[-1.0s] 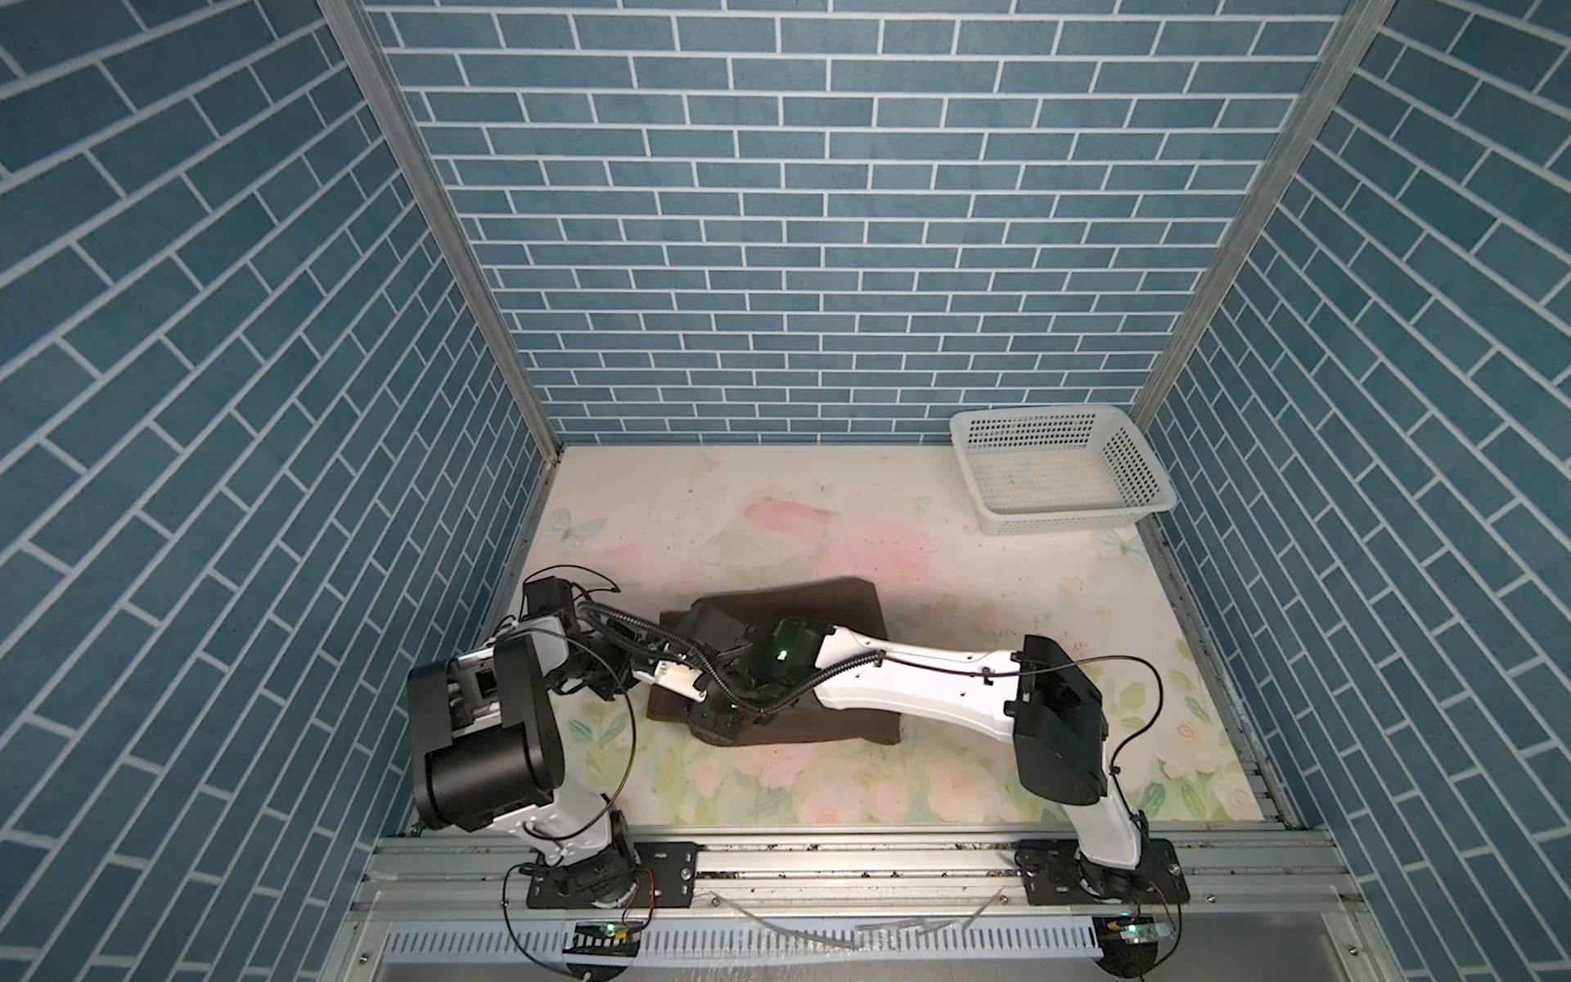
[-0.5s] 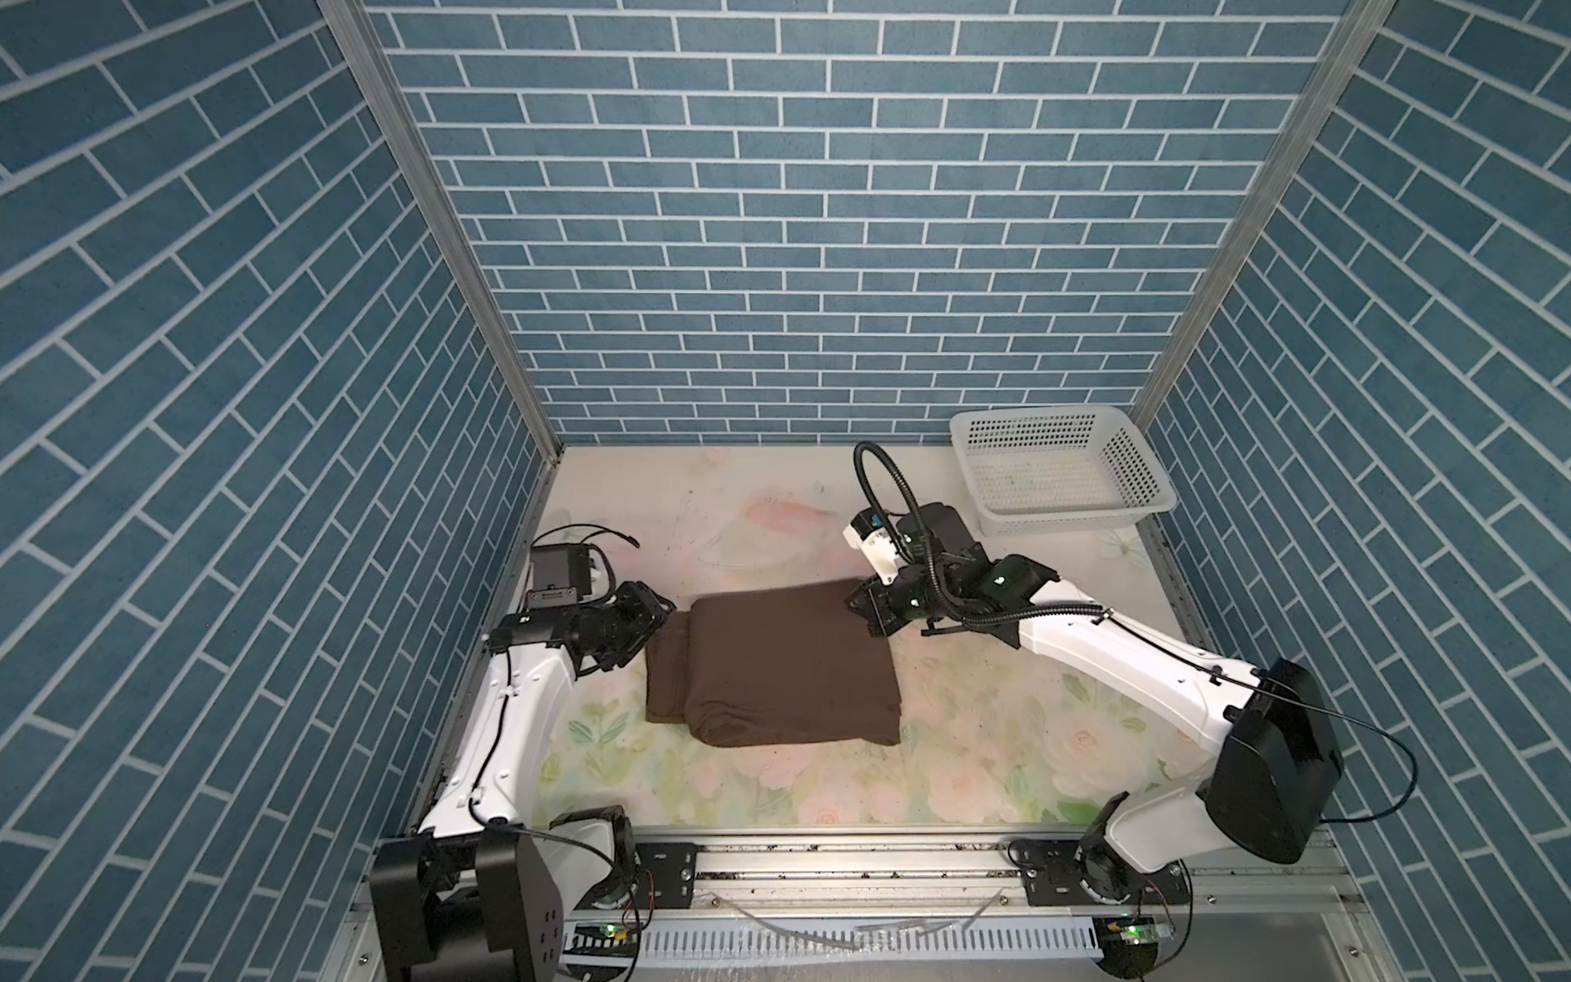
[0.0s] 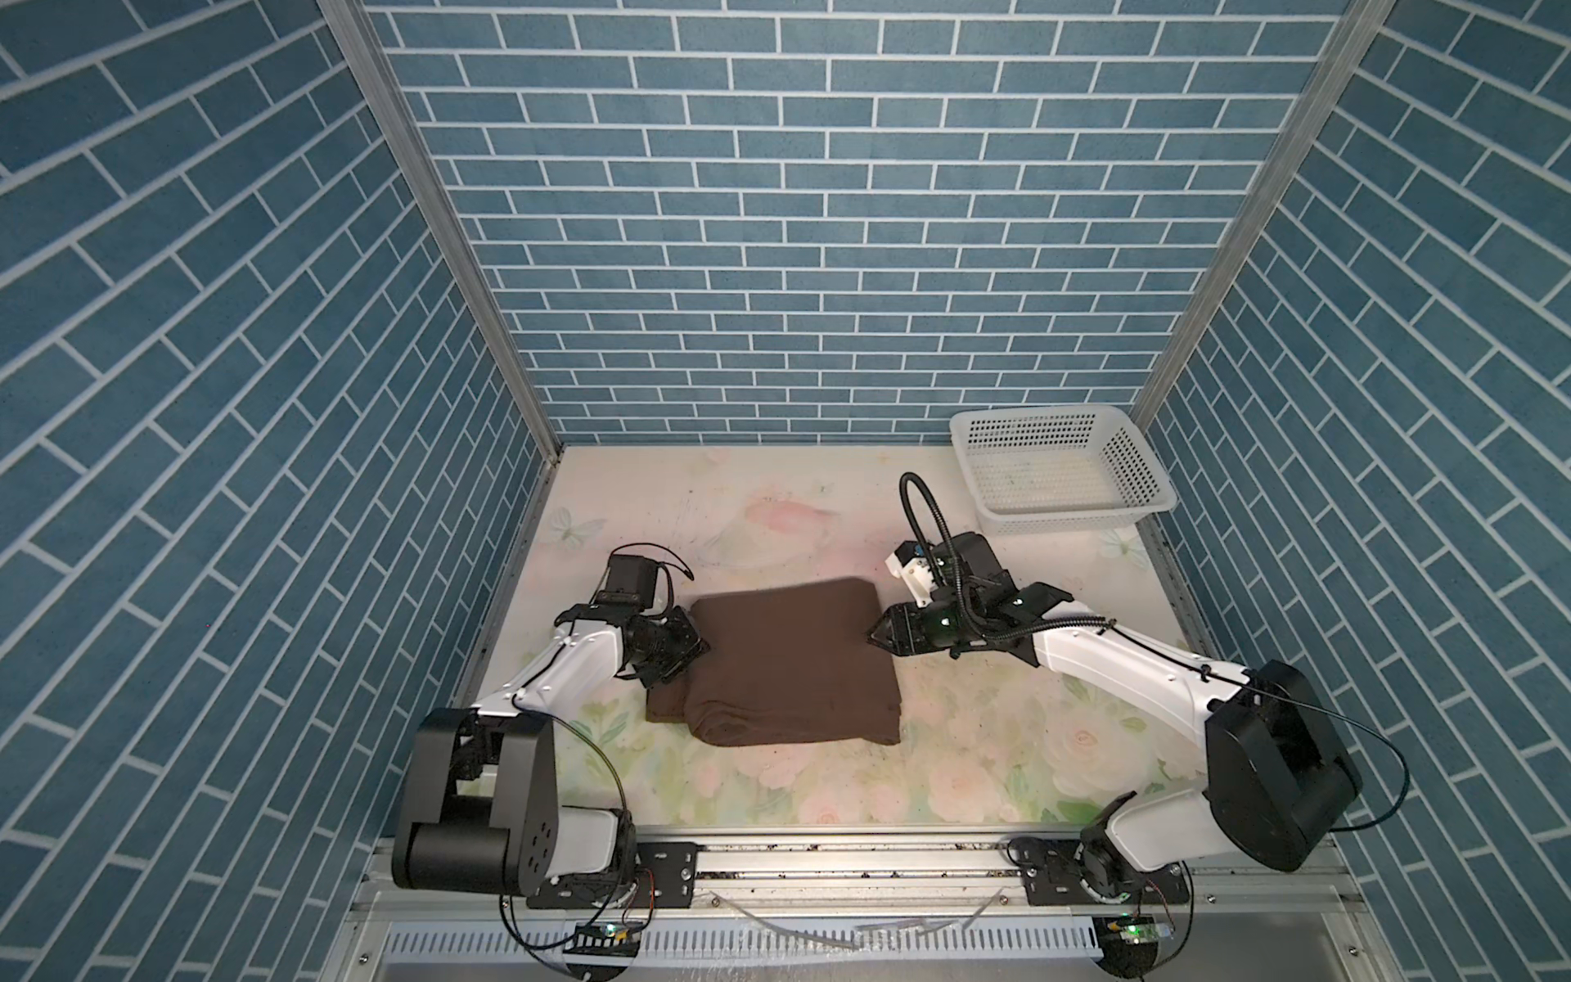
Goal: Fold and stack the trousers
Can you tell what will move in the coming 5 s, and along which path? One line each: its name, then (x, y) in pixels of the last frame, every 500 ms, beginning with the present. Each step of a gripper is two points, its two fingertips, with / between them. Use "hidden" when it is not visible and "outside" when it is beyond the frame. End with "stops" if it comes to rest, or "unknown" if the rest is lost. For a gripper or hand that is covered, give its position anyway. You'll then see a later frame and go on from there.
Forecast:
brown trousers: (781, 665) (736, 646) (734, 668) (734, 668) (734, 668) (716, 608) (717, 571) (720, 545) (709, 536) (671, 511) (663, 506)
robot's left gripper: (694, 661)/(709, 647) (670, 601)/(671, 600) (595, 688)/(613, 653) (644, 696)/(663, 668) (673, 717)/(690, 694) (659, 670)/(672, 650) (663, 586)/(674, 570) (715, 585)/(733, 577) (742, 590)/(752, 585) (687, 557)/(696, 551) (666, 541)/(676, 533)
robot's right gripper: (867, 636)/(886, 634) (899, 608)/(916, 609) (899, 617)/(915, 619) (855, 652)/(869, 651) (831, 678)/(831, 678) (794, 625)/(794, 625) (777, 538)/(778, 539) (840, 537)/(841, 537) (884, 549)/(884, 549) (902, 556)/(903, 556) (943, 579)/(944, 579)

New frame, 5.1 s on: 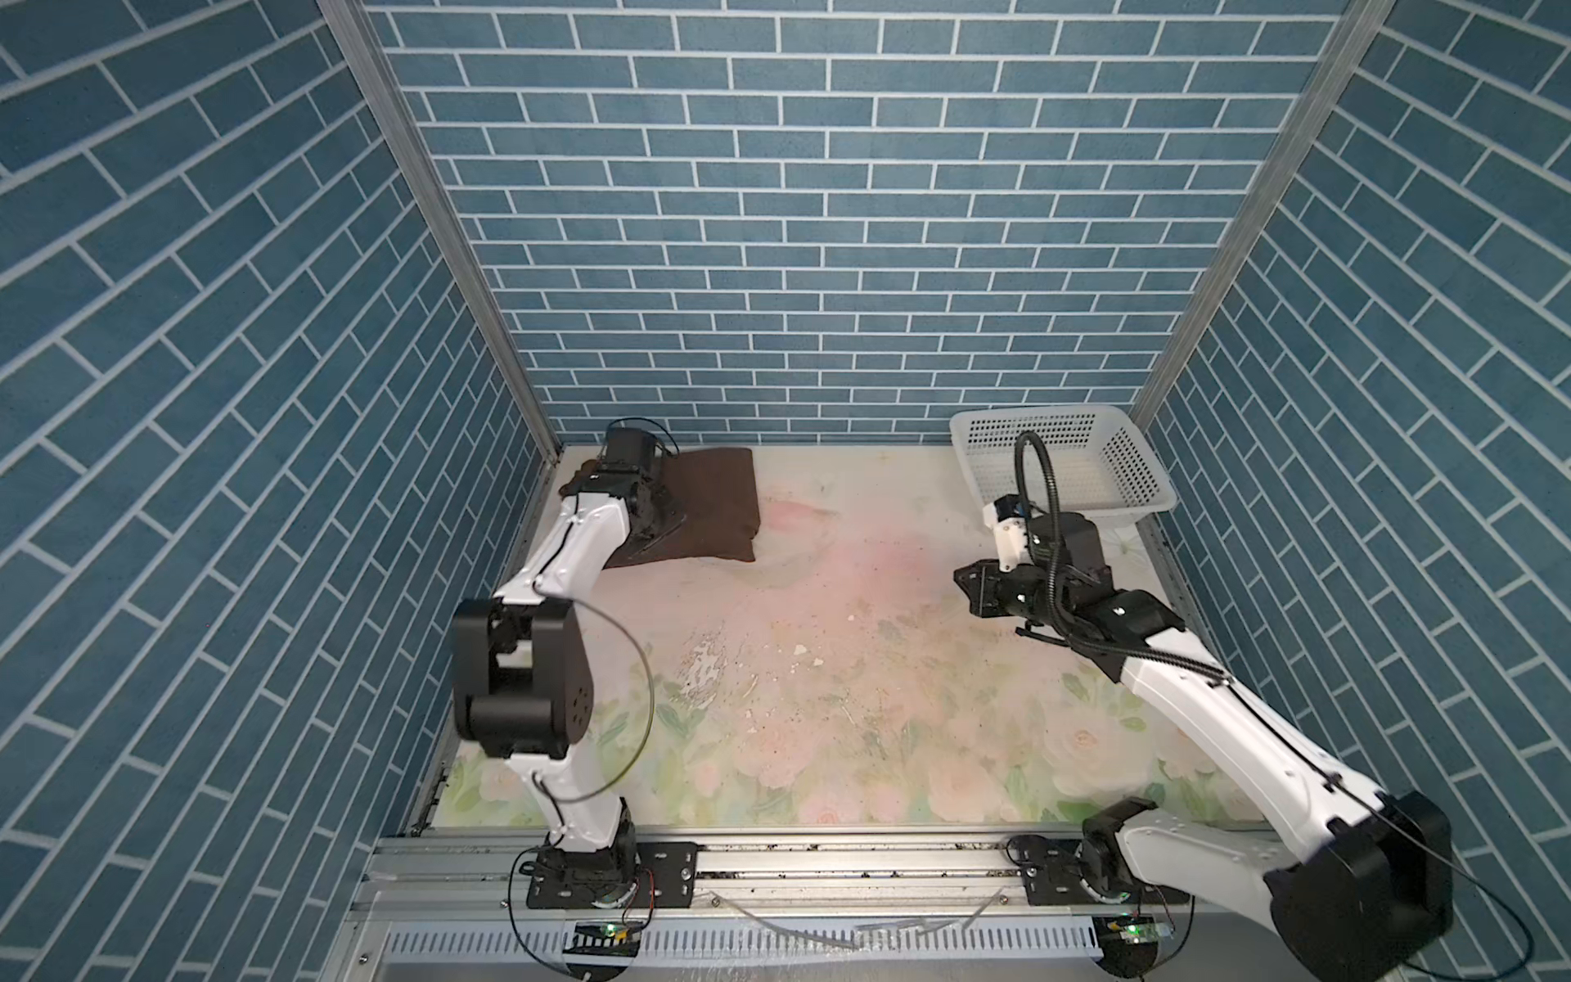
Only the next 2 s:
robot's left gripper: (655, 535)/(669, 525) (545, 583)/(605, 537) (576, 612)/(638, 584) (577, 611)/(640, 592) (602, 588)/(662, 582)
robot's right gripper: (955, 575)/(960, 575) (1028, 569)/(1099, 580) (1051, 579)/(1120, 589) (1074, 592)/(1138, 606) (1056, 581)/(1117, 594)

